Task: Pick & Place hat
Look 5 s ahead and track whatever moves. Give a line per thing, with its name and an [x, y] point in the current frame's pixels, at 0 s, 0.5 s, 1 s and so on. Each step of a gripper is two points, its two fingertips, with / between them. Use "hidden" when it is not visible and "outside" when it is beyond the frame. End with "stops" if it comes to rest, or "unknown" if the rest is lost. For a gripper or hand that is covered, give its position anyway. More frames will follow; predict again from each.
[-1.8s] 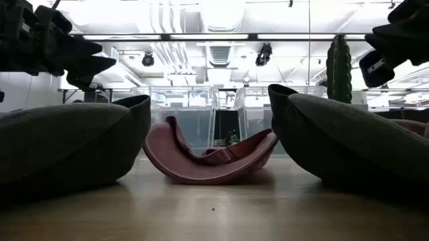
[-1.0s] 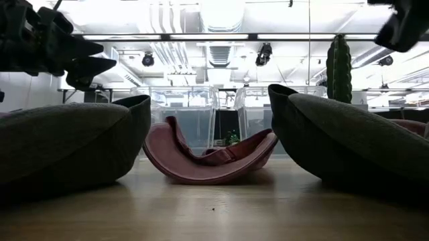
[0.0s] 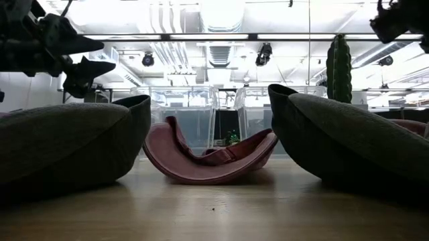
red baseball cap: [410, 146] [410, 146] [410, 146] [404, 124] [401, 127] [395, 131] [389, 132] [385, 130] [383, 122] [382, 109] [366, 56]
grey flat cap: [350, 145] [350, 145] [350, 145] [351, 145] [351, 145] [349, 147] [346, 148] [343, 150] stops

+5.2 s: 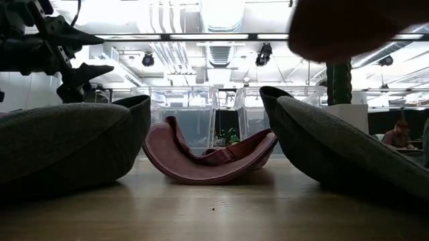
red baseball cap: [355, 24] [302, 5] [285, 6] [279, 13] [274, 17] [269, 21] [267, 22] [266, 23] [263, 22] [259, 22] [254, 20]
robot's left gripper: [112, 73]/[106, 50] [117, 49]/[111, 25] [144, 20]/outside [183, 3]/outside [209, 8]/outside [221, 16]/outside [217, 18]/[226, 2] [223, 13]/outside [222, 14]/[234, 1] [221, 19]/[232, 7] [224, 18]/[228, 14]
robot's right gripper: outside outside outside [304, 7]/[304, 7] [302, 10]/[302, 11] [300, 13]/[300, 13] [301, 10]/[302, 11] [297, 14]/[298, 14] [295, 14]/[295, 14] [291, 13]/[291, 14] [287, 10]/[287, 10]

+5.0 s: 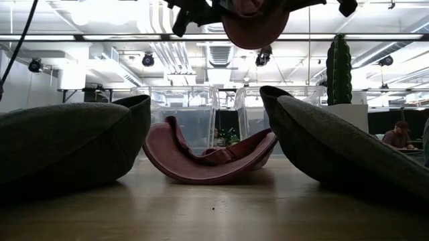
red baseball cap: [254, 20] [251, 23] [219, 23] [206, 41] [192, 58] [181, 74] [181, 83] [182, 94] [183, 96] [183, 98] [183, 109]
robot's left gripper: [224, 18]/[228, 14] [223, 22]/[223, 22] [192, 22]/[192, 21] [161, 43]/[161, 43] [165, 61]/[165, 61] [160, 71]/[160, 70] [160, 78]/[161, 78] [163, 87]/[164, 87] [163, 88]/[164, 88] [163, 89]/[163, 88] [159, 90]/[167, 87]
robot's right gripper: [287, 10]/[287, 10] [284, 10]/[285, 11] [295, 17]/[301, 24] [296, 16]/[301, 22] [296, 15]/[302, 22] [297, 15]/[301, 21] [295, 13]/[301, 20] stops

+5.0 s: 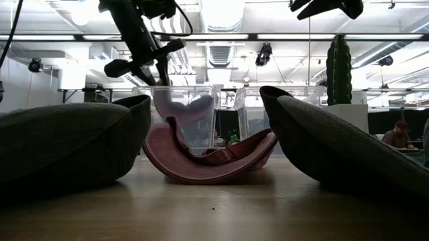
red baseball cap: [183, 109] [181, 137] stops
red baseball cap: hidden hidden hidden hidden hidden hidden hidden [8, 131] [9, 130] [15, 129] [19, 128]
robot's left gripper: [159, 90]/[167, 87] [161, 84]/[170, 80] [167, 37]/[173, 27] [76, 39]/[88, 31] outside/[15, 65] outside outside outside outside outside outside
robot's right gripper: [293, 11]/[298, 18] [293, 11]/[298, 18] [293, 11]/[298, 17] [293, 11]/[298, 18] [294, 11]/[298, 17] [303, 4]/[306, 10] [306, 14]/[308, 18] [304, 11]/[307, 16] [302, 5]/[305, 12] stops

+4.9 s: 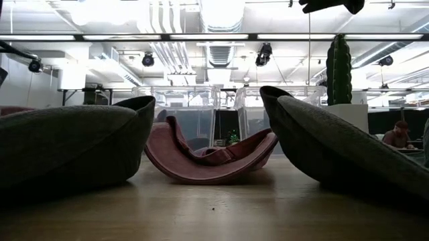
red baseball cap: [18, 129] [20, 127] [19, 126] hidden [10, 92] [41, 80] [121, 25] [157, 15] [178, 35] [188, 68] [188, 73]
grey flat cap: [74, 149] [74, 149] [74, 148] [71, 143] stops
robot's left gripper: outside outside outside outside outside outside outside outside [148, 24]/[148, 24] [158, 58]/[158, 58] [159, 63]/[159, 63]
robot's right gripper: [302, 4]/[304, 11] [302, 5]/[304, 11] [302, 5]/[304, 11] [301, 4]/[304, 11] [301, 3]/[303, 10] [300, 1]/[303, 9] outside/[301, 6] outside/[299, 2] outside/[298, 1] outside/[298, 0] outside

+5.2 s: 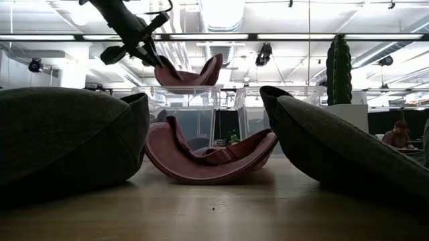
red baseball cap: [188, 75] [188, 91] [185, 97] [182, 104] [180, 111] [179, 120] stops
robot's left gripper: [159, 65]/[159, 65] [159, 78]/[159, 78] [155, 82]/[155, 82] [152, 93]/[153, 93] [153, 94]/[155, 93] [152, 95]/[157, 91] [153, 87]/[165, 79] [171, 56]/[180, 45] [165, 25]/[175, 5] [162, 67]/[177, 51] [153, 101]/[173, 88]

